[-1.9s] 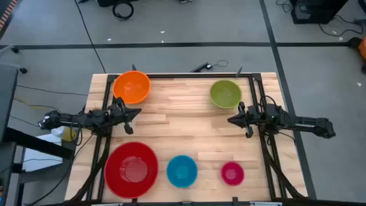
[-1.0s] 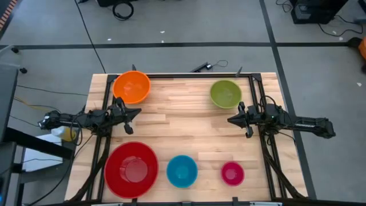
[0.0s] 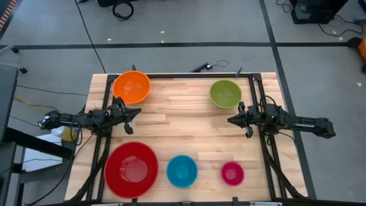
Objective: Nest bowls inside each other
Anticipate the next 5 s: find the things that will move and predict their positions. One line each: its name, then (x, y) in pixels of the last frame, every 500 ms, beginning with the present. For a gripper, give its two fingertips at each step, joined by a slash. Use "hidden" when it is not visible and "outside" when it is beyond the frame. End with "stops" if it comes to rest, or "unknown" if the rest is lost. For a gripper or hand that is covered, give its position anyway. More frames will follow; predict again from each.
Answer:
robot's left gripper: (141, 110)/(141, 111) (137, 102)/(138, 102) (134, 98)/(134, 99) (127, 91)/(127, 91) (120, 84)/(120, 84) (128, 90)/(129, 90) (129, 88)/(134, 92) (123, 84)/(130, 86) (122, 83)/(129, 86) (122, 84)/(129, 86) (128, 92)/(133, 96)
robot's right gripper: (228, 121)/(227, 120) (228, 121)/(227, 120) (228, 109)/(228, 108) (244, 84)/(244, 84) (218, 81)/(218, 81) (178, 80)/(178, 80) (161, 87)/(161, 87) (150, 88)/(154, 88) (148, 89)/(153, 89) (149, 86)/(154, 86) (149, 91)/(154, 92)

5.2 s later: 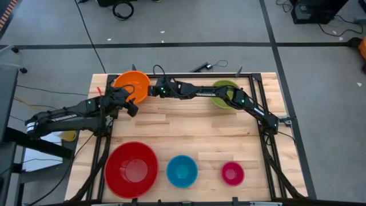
orange bowl: (132, 87) (132, 87) (134, 90) (139, 98) (139, 118) (139, 155) (140, 161) (141, 160) (141, 160) (140, 165) (140, 170)
large red bowl: (132, 170) (132, 170) (132, 170) (132, 170) (132, 170) (132, 170) (135, 169) (138, 167) (141, 166) (140, 169) (139, 172)
robot's left gripper: (131, 94)/(136, 98) (140, 96)/(144, 101) (149, 102)/(152, 107) (152, 97)/(155, 102) (137, 70)/(141, 75) (136, 73)/(141, 76) (142, 80)/(146, 83) (143, 82)/(147, 85) (142, 86)/(146, 90) (141, 88)/(145, 92) (138, 99)/(142, 103)
robot's right gripper: (150, 91)/(156, 91) (150, 90)/(155, 91) (150, 91)/(155, 91) (155, 94)/(157, 94) (148, 94)/(148, 94) (144, 135)/(144, 135) (139, 138)/(139, 137) (139, 143)/(141, 138) (148, 144)/(151, 140) (157, 133)/(161, 130) (189, 106)/(191, 101)

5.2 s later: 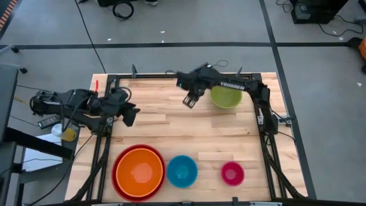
green bowl: (226, 94) (221, 94) (217, 95) (207, 101) (180, 125) (154, 150) (143, 165) (141, 170) stops
blue bowl: (182, 171) (182, 171) (182, 171) (182, 171) (182, 171) (182, 171) (183, 171) (183, 171) (184, 171) (186, 170) (183, 156)
robot's left gripper: (136, 105)/(140, 110) (138, 108)/(142, 112) (140, 110)/(145, 115) (141, 111)/(145, 115) (142, 106)/(147, 110) (145, 106)/(149, 111) (144, 108)/(148, 113) (143, 115)/(146, 121) (152, 124)/(156, 130) (153, 133)/(157, 138) (149, 136)/(154, 140)
robot's right gripper: (193, 99)/(196, 95) (210, 100)/(213, 96) (209, 103)/(213, 100) (196, 113)/(197, 113) (163, 152)/(163, 152) (158, 173)/(157, 172) (155, 173)/(153, 163) (184, 152)/(188, 146) (188, 160)/(192, 155) (192, 163)/(192, 162) (195, 145)/(196, 145)

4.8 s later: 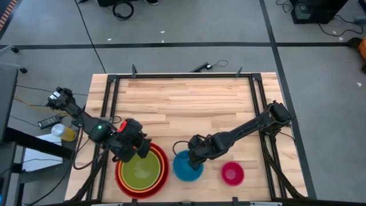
blue bowl: (188, 165) (173, 136) (164, 139) (142, 167) (143, 171) stops
small pink bowl: (232, 173) (232, 173) (232, 173) (232, 173) (232, 173) (230, 173) (222, 172) (213, 171) (193, 148) (183, 134) (173, 133)
robot's left gripper: (147, 135)/(152, 139) (153, 128)/(157, 133) (154, 126)/(157, 130) (141, 154)/(141, 154) (143, 158)/(144, 160) (133, 144)/(138, 152) (141, 138)/(146, 145) (141, 137)/(146, 144) (164, 133)/(168, 141) (173, 124)/(177, 132) (175, 121)/(175, 121)
robot's right gripper: (195, 155)/(196, 154) (184, 129)/(185, 129) (173, 129)/(174, 128) (177, 138)/(181, 133) (202, 139)/(206, 133) (225, 157)/(228, 150) (231, 166)/(234, 160) (227, 166)/(227, 164) (200, 142)/(200, 142) (190, 133)/(191, 132) (188, 131)/(188, 130)

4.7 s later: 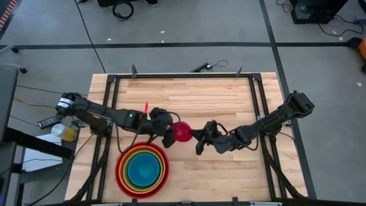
small pink bowl: (181, 132) (169, 134) (150, 154) (143, 169) stops
robot's left gripper: (174, 124)/(177, 130) (173, 121)/(173, 121) (143, 145)/(143, 145) (143, 161)/(143, 161) (144, 158)/(145, 162) (147, 138)/(149, 147) (174, 103)/(175, 110) (172, 90)/(172, 91) (161, 86)/(161, 86) (160, 98)/(160, 98) (171, 108)/(171, 108)
robot's right gripper: (189, 131)/(190, 131) (187, 132)/(188, 131) (194, 130)/(195, 129) (194, 131)/(195, 130) (195, 137)/(196, 136) (204, 145)/(204, 144) (208, 124)/(208, 124) (226, 115)/(226, 115) (225, 115)/(225, 115) (239, 106)/(239, 105) (225, 111)/(224, 111)

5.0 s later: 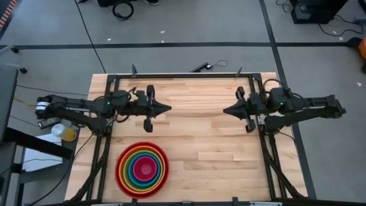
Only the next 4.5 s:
robot's left gripper: (171, 108)/(171, 108) (153, 107)/(153, 107) (157, 120)/(157, 120) (155, 119)/(155, 119) (143, 118)/(143, 118) (145, 119)/(145, 119) (143, 116)/(143, 116) (140, 117)/(140, 117) (142, 119)/(142, 119) (142, 119)/(142, 119)
robot's right gripper: (225, 111)/(224, 111) (230, 101)/(230, 101) (230, 106)/(230, 106) (224, 114)/(224, 113) (237, 112)/(237, 112) (232, 118)/(232, 118) (237, 122)/(236, 121) stops

